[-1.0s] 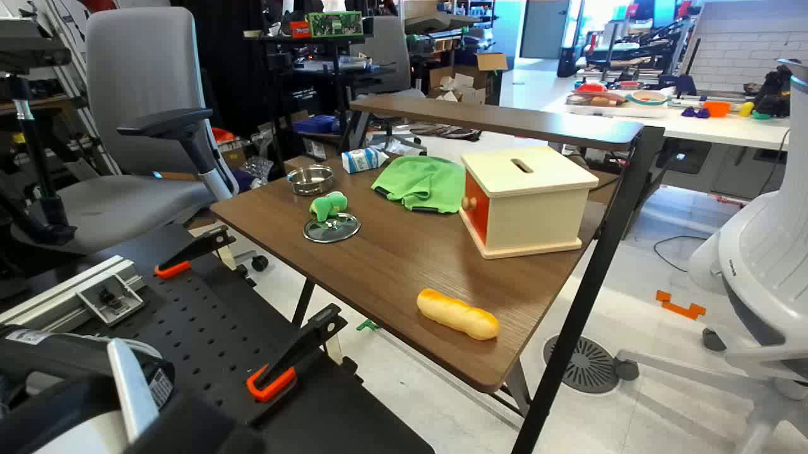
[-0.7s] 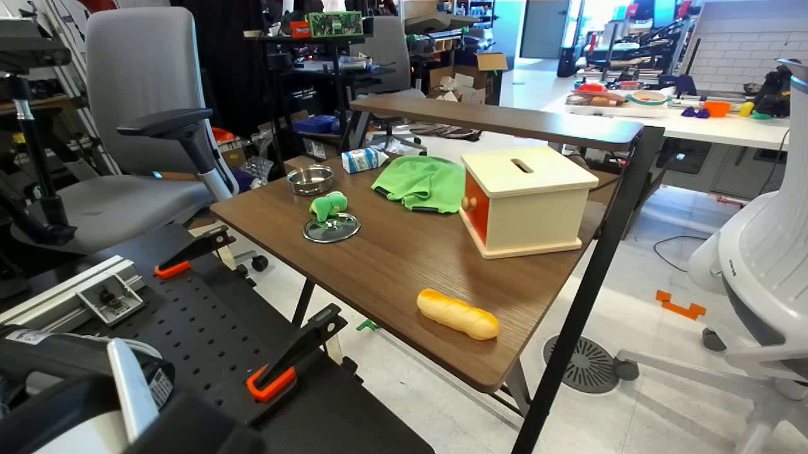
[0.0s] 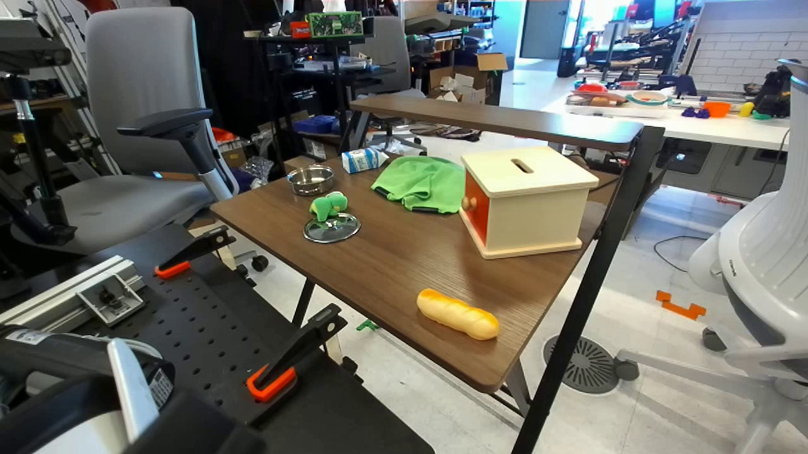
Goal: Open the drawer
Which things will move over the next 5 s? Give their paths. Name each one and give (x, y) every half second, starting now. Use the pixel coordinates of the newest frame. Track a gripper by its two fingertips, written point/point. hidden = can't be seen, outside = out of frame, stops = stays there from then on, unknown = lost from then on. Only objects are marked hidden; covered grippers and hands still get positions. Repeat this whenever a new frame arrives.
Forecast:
wooden drawer with red front: (515, 203) (515, 203) (515, 203) (515, 203) (515, 203) (515, 203) (515, 203) (514, 203) (509, 203) (491, 205) (473, 206)
gripper: (264, 19)/(253, 17) (307, 103)/(310, 89) (373, 154)/(376, 137) (427, 200)/(425, 179) (451, 215)/(450, 189) (466, 220)/(459, 194) (475, 221)/(465, 203) (472, 215)/(468, 207) (461, 215)/(458, 207) (441, 216)/(439, 208) (420, 217)/(419, 209)

